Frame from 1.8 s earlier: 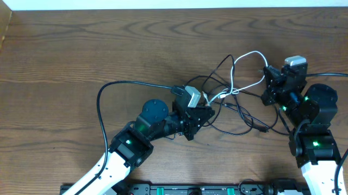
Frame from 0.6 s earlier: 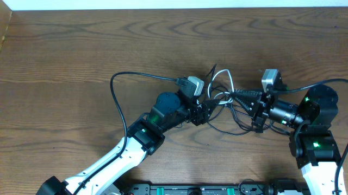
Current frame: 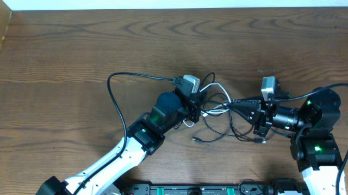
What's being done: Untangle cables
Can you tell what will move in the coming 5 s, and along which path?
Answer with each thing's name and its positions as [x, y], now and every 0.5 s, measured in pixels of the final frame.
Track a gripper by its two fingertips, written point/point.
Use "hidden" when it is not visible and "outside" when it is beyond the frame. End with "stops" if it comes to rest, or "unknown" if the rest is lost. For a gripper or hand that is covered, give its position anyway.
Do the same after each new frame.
white cable: [213, 105] [221, 99] [233, 96] [227, 108] [219, 102] [211, 96] [206, 99] [201, 105] [196, 111] [195, 117] [195, 118]
black cable bundle: [228, 117] [229, 119] [229, 121] [228, 121] [222, 120] [216, 118] [215, 119] [215, 121] [215, 122] [215, 125] [215, 125]
robot's left gripper: [205, 92]/[206, 92] [205, 96]/[206, 96] [211, 108]/[212, 108] [214, 106]/[214, 107] [208, 93]/[209, 94] [189, 83]/[190, 83] [184, 88]/[185, 88] [197, 95]/[197, 95] [202, 90]/[202, 90] [210, 95]/[210, 95] [210, 93]/[210, 93]
robot's right gripper: [229, 104]/[229, 104] [247, 86]/[247, 86] [267, 75]/[273, 74] [238, 92]/[263, 84] [224, 114]/[237, 96] [230, 112]/[249, 106] [226, 123]/[242, 114] [223, 131]/[233, 116] [214, 138]/[222, 115] [204, 132]/[209, 107] [194, 123]/[194, 123]

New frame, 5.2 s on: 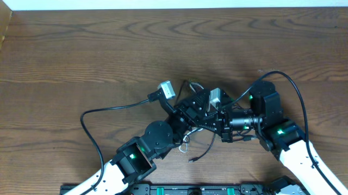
white cable: [194, 118] [203, 114] [211, 110] [216, 107] [215, 108] [214, 108] [215, 108] [211, 103] [222, 105] [203, 109] [200, 115]
black cable bundle: [215, 125] [220, 122] [224, 119] [227, 117] [228, 116] [227, 117] [225, 118] [221, 118] [219, 117] [220, 118] [216, 112]
robot's left gripper: [204, 91]/[209, 89] [188, 96]/[211, 96] [182, 99]/[208, 113] [189, 104]/[211, 127] [188, 111]/[206, 138] [196, 109]/[209, 137] [202, 120]/[203, 121] [187, 117]/[188, 118] [173, 114]/[174, 115] [172, 114]/[173, 115] [175, 111]/[176, 112]
robot's right gripper: [194, 123]/[194, 123] [209, 105]/[209, 105] [213, 105]/[213, 105] [214, 105]/[214, 105] [215, 104]/[215, 104] [214, 110]/[214, 110] [213, 112]/[213, 112] [214, 111]/[214, 111] [222, 103]/[222, 103] [234, 100]/[235, 91] [234, 103]/[234, 94]

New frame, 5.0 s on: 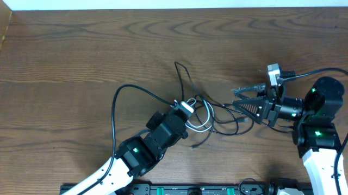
white cable: [200, 115] [212, 118] [217, 120] [218, 121] [219, 122] [220, 125] [220, 126] [220, 126] [217, 126] [214, 124] [215, 124]
black cable bundle: [216, 112] [218, 112] [220, 114] [220, 116] [221, 119] [221, 121] [222, 123] [224, 123] [224, 122] stops
robot's left gripper: [175, 111]/[176, 112] [196, 114]/[197, 115] [203, 118]/[204, 119] [205, 119]/[206, 120] [210, 118]/[211, 118] [211, 117]/[212, 118] [206, 123]/[207, 123] [206, 123]/[207, 123] [207, 122]/[208, 122] [202, 115]/[203, 115] [201, 115]/[202, 115]
robot's right gripper: [234, 103]/[234, 94] [224, 115]/[229, 100] [222, 117]/[233, 101] [224, 115]/[236, 100] [227, 113]/[241, 101] [228, 112]/[242, 100] [229, 110]/[243, 98] [230, 102]/[246, 91] [214, 106]/[226, 94] [208, 110]/[219, 97] [206, 106]/[215, 93]

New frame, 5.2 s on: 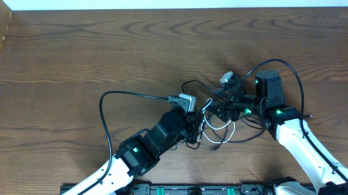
white cable: [215, 124] [215, 122] [215, 120] [214, 120] [213, 120] [213, 122] [214, 122] [211, 122] [211, 121] [211, 121] [207, 113]
robot's left gripper: [199, 114]/[203, 115] [199, 114]/[204, 116] [197, 115]/[203, 117] [193, 119]/[198, 122] [192, 118]/[197, 121] [191, 118]/[197, 121] stops
robot's right gripper: [206, 106]/[215, 93] [205, 103]/[214, 89] [204, 102]/[215, 86] [209, 96]/[222, 90] [210, 102]/[224, 99] [225, 105]/[241, 105] [226, 102]/[240, 98] [212, 127]/[225, 124] [213, 123]/[226, 122] [215, 116]/[215, 116] [205, 111]/[205, 111]

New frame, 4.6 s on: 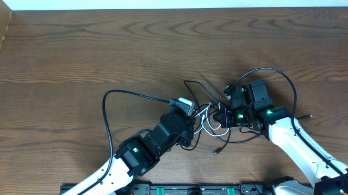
white cable: [210, 121] [206, 112] [231, 102] [256, 93] [260, 95] [276, 95] [287, 101] [289, 108] [287, 112] [294, 131] [301, 132]
black cable bundle: [224, 120] [225, 121] [225, 119] [226, 118] [229, 117] stops
robot's left gripper: [190, 117]/[195, 119] [189, 118]/[194, 121] [189, 118]/[194, 121] [189, 118]/[194, 121] [189, 118]/[194, 121] [181, 119]/[187, 122] [178, 120]/[184, 122] stops
robot's right gripper: [214, 117]/[214, 117] [208, 108]/[208, 108] [225, 97]/[225, 97] [249, 82]/[249, 82] [287, 62]/[287, 62] [332, 67]/[332, 67] outside outside outside outside outside

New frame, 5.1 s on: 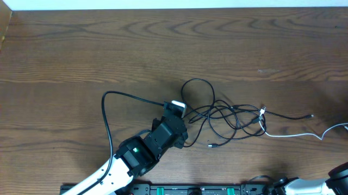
white cable: [302, 131] [304, 126] [305, 123] [305, 123] [306, 121] [313, 112] [328, 111] [329, 125] [331, 125] hidden hidden
black cable bundle: [229, 115] [229, 115] [229, 115] [229, 115] [229, 115] [229, 115] [235, 115] [244, 116] stops
robot's right gripper: outside outside [328, 113]/[328, 139] [316, 112]/[316, 137] [308, 122]/[308, 123] [335, 101]/[335, 101] outside outside outside outside outside

